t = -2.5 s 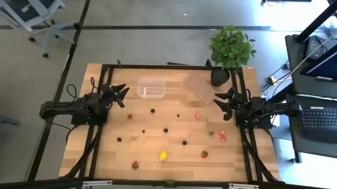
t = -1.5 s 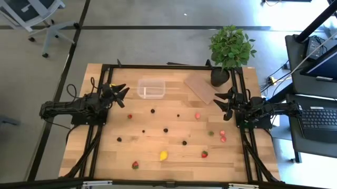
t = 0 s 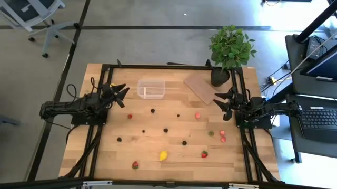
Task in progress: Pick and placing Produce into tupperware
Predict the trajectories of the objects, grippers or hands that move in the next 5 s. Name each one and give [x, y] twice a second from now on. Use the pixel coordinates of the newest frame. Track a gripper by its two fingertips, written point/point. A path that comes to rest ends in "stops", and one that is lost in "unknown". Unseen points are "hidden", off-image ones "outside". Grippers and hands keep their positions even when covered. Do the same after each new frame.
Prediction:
robot's left gripper: [126, 85]/[129, 88] [126, 85]/[129, 88] [126, 85]/[129, 88] [125, 82]/[131, 90] [125, 82]/[131, 90] [113, 67]/[119, 73] [115, 61]/[125, 63] [125, 71]/[136, 70] [115, 80]/[127, 78] [115, 75]/[126, 74] [112, 82]/[122, 82]

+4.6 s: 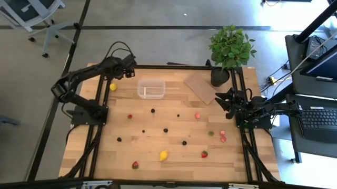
robot's left gripper: [113, 77]/[125, 76] [111, 84]/[121, 84] [110, 86]/[120, 86] [105, 86]/[115, 87] [107, 85]/[117, 85] [106, 90]/[115, 90] [108, 89]/[116, 90] stops

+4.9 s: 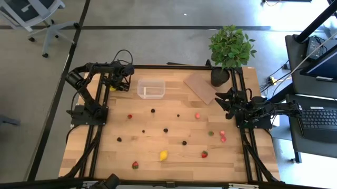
yellow lemon: [113, 87] [115, 85] hidden hidden hidden [153, 90] [153, 90] [153, 90] hidden hidden [154, 88]
robot's left gripper: [110, 88]/[116, 90] [114, 85]/[120, 87] [147, 73]/[153, 75] [153, 83]/[159, 85] [151, 88]/[157, 90] [150, 91]/[157, 92] [150, 90]/[157, 92] [151, 81]/[157, 84] [151, 97]/[158, 99] [151, 106]/[157, 108] [150, 108]/[156, 110]

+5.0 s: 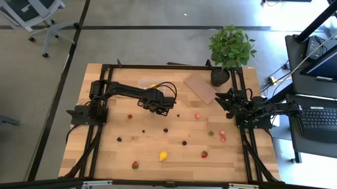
blackberry: [153, 111] [153, 111] [153, 111] [153, 111] [153, 111] [153, 111] hidden hidden hidden [149, 93] [150, 94]
robot's left gripper: [150, 108]/[156, 110] [149, 108]/[157, 111] [149, 108]/[158, 111] [148, 109]/[157, 112] [150, 110]/[156, 112] [152, 111]/[155, 113] [151, 114]/[155, 115] [151, 96]/[154, 98] [150, 87]/[154, 88] [147, 90]/[151, 92] [148, 85]/[152, 86]

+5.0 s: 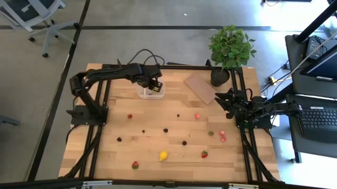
robot's left gripper: [148, 85]/[152, 86] [138, 94]/[141, 96] [126, 102]/[130, 105] [120, 106]/[126, 111] [124, 110]/[130, 114] [127, 112]/[132, 116] [128, 113]/[133, 117] [127, 114]/[132, 117] [127, 115]/[131, 117] [128, 115]/[131, 117] [135, 110]/[138, 111]

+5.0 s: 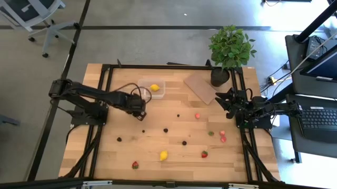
robot's left gripper: [135, 110]/[138, 111] [144, 82]/[147, 84] [145, 89]/[148, 91] [146, 90]/[150, 92] [146, 84]/[150, 86] [141, 88]/[144, 91] [145, 112]/[146, 115] [145, 126]/[146, 129] [145, 127]/[147, 133] [146, 129]/[147, 134] [143, 124]/[145, 129]

